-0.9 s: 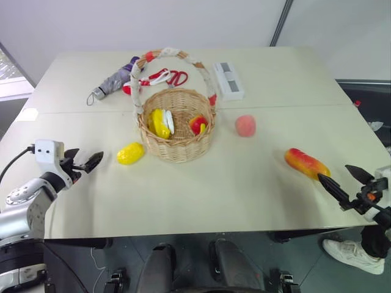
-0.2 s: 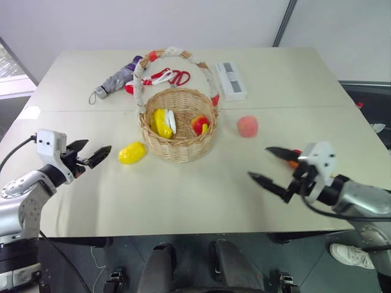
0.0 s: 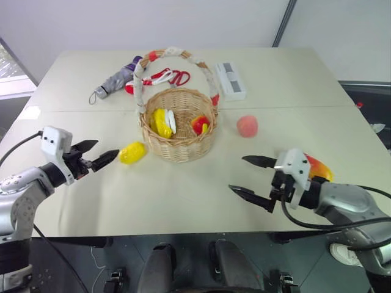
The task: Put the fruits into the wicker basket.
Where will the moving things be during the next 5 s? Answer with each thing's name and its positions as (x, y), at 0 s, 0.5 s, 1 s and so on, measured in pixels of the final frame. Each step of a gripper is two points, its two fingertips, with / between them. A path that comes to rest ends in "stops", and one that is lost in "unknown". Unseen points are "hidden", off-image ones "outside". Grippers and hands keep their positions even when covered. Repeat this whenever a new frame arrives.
yellow lemon: (131, 153) (134, 151) (129, 149) (153, 141) (177, 134) (181, 132) (181, 132) hidden (181, 132) stops
pink peach: (246, 126) (246, 126) (246, 126) (246, 126) (246, 126) (246, 124) (227, 127) (190, 131) (174, 133) (171, 132) (169, 132)
red-yellow mango: (308, 165) (308, 165) (308, 165) hidden hidden (308, 165) hidden (308, 165) (308, 165) (307, 163) (275, 144)
left gripper: (98, 140)/(120, 150) (128, 140)/(144, 156) (127, 143)/(141, 155) (152, 129)/(165, 148) (176, 116)/(190, 141) (180, 121)/(194, 147) (147, 122)/(164, 143) (146, 121)/(164, 141) (191, 135)/(206, 161) (216, 147)/(228, 177) (189, 136)/(203, 162)
right gripper: (241, 157)/(228, 185) (211, 164)/(203, 197) (207, 163)/(198, 195) (227, 142)/(214, 161) (248, 120)/(230, 128) (249, 118)/(235, 124) (229, 117)/(216, 135) (199, 105)/(181, 126) (245, 126)/(228, 151) (293, 147)/(278, 164) (274, 135)/(263, 150)

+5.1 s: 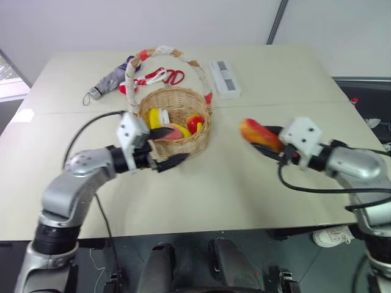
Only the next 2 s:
yellow lemon: (181, 132) (181, 132) (181, 132) (181, 132) (204, 118)
pink peach: (169, 132) (173, 133) (170, 132) (170, 132) (192, 117)
red-yellow mango: (261, 137) (179, 109) (184, 115) (183, 116) (208, 104)
wicker basket: (177, 116) (177, 116) (177, 116) (177, 116) (202, 101)
yellow and white peeled banana: (161, 123) (161, 123) (161, 123) (161, 123) (184, 106)
red apple: (198, 125) hidden hidden (198, 125) (222, 114)
left gripper: (175, 129)/(190, 154) (149, 127)/(167, 148) (156, 125)/(174, 147) (164, 124)/(182, 144) (166, 124)/(184, 145)
right gripper: (260, 127)/(250, 143) (182, 96)/(168, 116) (188, 86)/(170, 111) (211, 93)/(195, 103) (241, 90)/(233, 93)

